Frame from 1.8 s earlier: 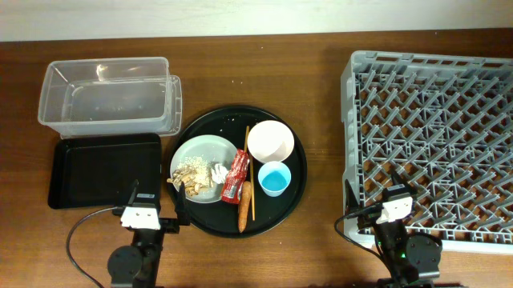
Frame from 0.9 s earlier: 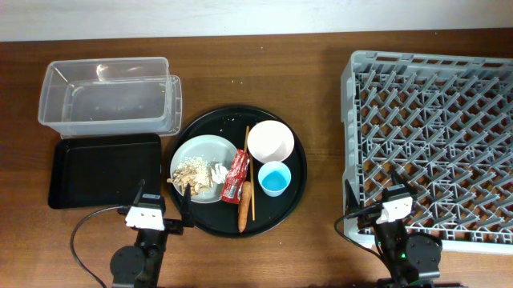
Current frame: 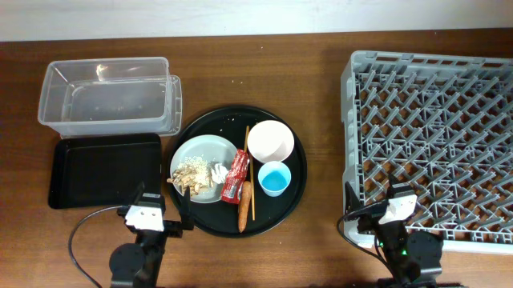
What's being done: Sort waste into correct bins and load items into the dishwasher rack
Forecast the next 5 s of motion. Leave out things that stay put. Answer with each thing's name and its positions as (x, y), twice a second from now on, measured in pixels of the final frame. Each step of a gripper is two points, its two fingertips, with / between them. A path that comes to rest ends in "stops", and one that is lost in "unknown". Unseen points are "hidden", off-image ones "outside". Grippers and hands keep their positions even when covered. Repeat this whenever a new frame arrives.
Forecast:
red wrapper: (235, 176) (235, 176) (235, 176) (235, 176) (234, 177) (187, 138) (160, 97) (157, 93) (156, 100) (156, 100) hidden
robot's left gripper: (145, 183)/(187, 187) (144, 169)/(187, 172) (203, 150)/(238, 160) (223, 160)/(253, 171) (233, 162)/(248, 168) (229, 145)/(229, 145) (132, 67)/(132, 67) (188, 135)/(216, 138) (208, 168)/(233, 174) (221, 169)/(238, 174) (225, 174)/(225, 174)

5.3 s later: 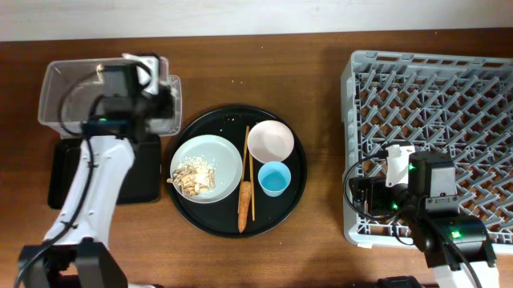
blue cup: (274, 178) (274, 178) (273, 180) (270, 173) (282, 124) (304, 140) (303, 144) (361, 148) (440, 179) (467, 197) (467, 197)
robot's left gripper: (168, 96)/(168, 96) (144, 86)/(166, 85) (251, 163)/(271, 174) (253, 159)/(253, 159) (280, 123)/(280, 123) (298, 137)/(298, 137) (299, 137)/(299, 137) (195, 142)/(222, 141) (170, 144)/(200, 142) (169, 144)/(200, 142) (165, 144)/(203, 142)
robot's right gripper: (351, 181)/(392, 178) (351, 181)/(392, 177) (351, 181)/(392, 178) (359, 177)/(401, 176) (301, 161)/(316, 129) (301, 160)/(311, 127) (302, 158)/(308, 131) (328, 156)/(343, 148) (472, 179)/(493, 196) (454, 159)/(482, 190) (289, 145)/(313, 137)

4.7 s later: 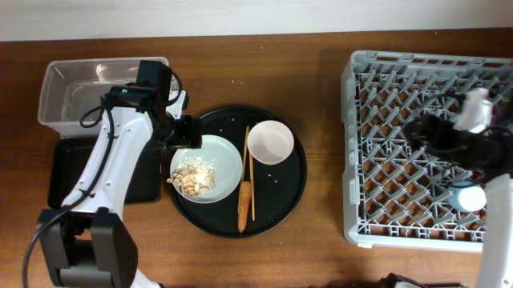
pale pink bowl: (270, 142) (270, 142) (274, 149) (265, 152) hidden hidden hidden hidden (467, 136) stops
wooden chopstick: (252, 176) (252, 176) (252, 176) (252, 176) (252, 176) (252, 176) (252, 176) (252, 176) (252, 176) (267, 172) (346, 150)
robot's left gripper: (167, 144)/(201, 143) (165, 144)/(204, 142) (165, 145)/(203, 143) (165, 145)/(203, 143) (165, 145)/(203, 143) (165, 145)/(203, 143) (165, 145)/(203, 143) (165, 145)/(203, 143) (133, 161)/(171, 150) stops
robot's right gripper: (401, 128)/(435, 140) (280, 151)/(297, 151) (297, 152)/(297, 152) (288, 153)/(289, 153) (319, 129)/(319, 129) outside (494, 127)/(496, 127) (376, 118)/(411, 124) (249, 166)/(272, 160) (254, 167)/(269, 164) (313, 128)/(313, 128)

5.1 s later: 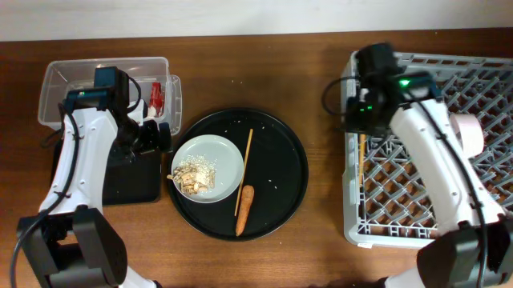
wooden chopstick: (362, 146) (362, 170) stops
carrot: (244, 210) (244, 210) (244, 210) (246, 210) (249, 211) (227, 201) (121, 171) (88, 172) (93, 181) stops
robot's left gripper: (133, 161)/(171, 150) (139, 159)/(176, 148) (233, 207)/(267, 223) (240, 205)/(265, 218) (244, 208)/(262, 219) (252, 194)/(259, 198) (128, 148)/(135, 145) (89, 175)/(93, 170) (77, 178)/(99, 157) (102, 175)/(129, 157) (101, 175)/(129, 157)
robot's right gripper: (359, 124)/(359, 124) (363, 139)/(396, 141) (376, 154)/(419, 161) (375, 154)/(418, 161) (374, 154)/(416, 161) (374, 154)/(416, 161) (373, 155)/(416, 162) (374, 155)/(416, 162) (341, 135)/(381, 137) (235, 123)/(270, 123) (239, 143)/(270, 147)

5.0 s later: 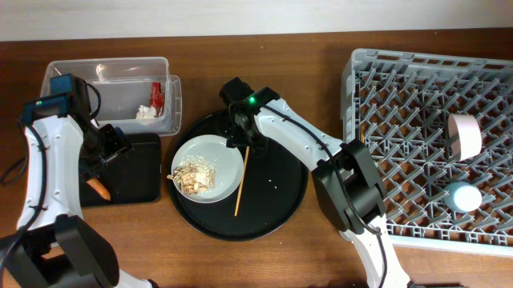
wooden chopstick: (244, 172) (255, 182) (307, 167) (358, 152) (360, 161) (361, 168) stops
light grey plate: (208, 169) (211, 156) (212, 154) (214, 153) (214, 153) (214, 153) (211, 154) (196, 157) (148, 161) (134, 159) (129, 156)
rice and food scraps: (192, 175) (196, 156) (198, 154) (199, 151) (199, 151) (199, 151) (195, 154) (179, 161) (135, 168) (123, 171) (126, 173)
robot's left gripper: (101, 175)/(129, 157) (101, 176)/(129, 157) (101, 176)/(129, 157) (101, 176)/(129, 157) (183, 145)/(215, 143) (235, 165)/(259, 176) (244, 166)/(244, 166) (235, 166)/(235, 166) (169, 154)/(169, 154) (164, 151)/(164, 151) (119, 139)/(119, 139)
robot's right gripper: (239, 143)/(270, 147) (261, 154)/(262, 155) (310, 112)/(310, 112) (361, 129)/(375, 130) (411, 147)/(434, 156) (394, 183)/(416, 191) stops

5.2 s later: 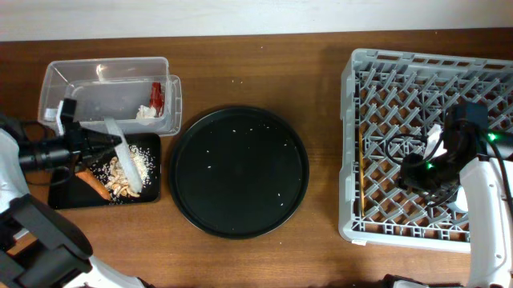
light grey plate: (123, 155) (131, 148) (201, 149) (246, 158) (251, 169) (255, 178) (284, 159) (398, 85) (396, 93) (394, 100) (394, 102)
robot's left gripper: (121, 138)/(121, 138) (123, 135)/(123, 135) (217, 139)/(217, 139) (280, 186)/(283, 188) (161, 138)/(181, 136) (118, 147)/(139, 139) (118, 147)/(139, 139) (118, 146)/(139, 139) (118, 145)/(139, 137) (127, 160)/(153, 150) (128, 158)/(154, 149)
robot's right gripper: (396, 183)/(418, 191) (396, 183)/(418, 191) (396, 184)/(419, 192) (396, 183)/(419, 191) (345, 141)/(375, 139) (281, 180)/(298, 177) (287, 178)/(287, 178) (483, 86)/(483, 87) (394, 108)/(403, 108) (309, 153)/(311, 152) (296, 185)/(298, 185)

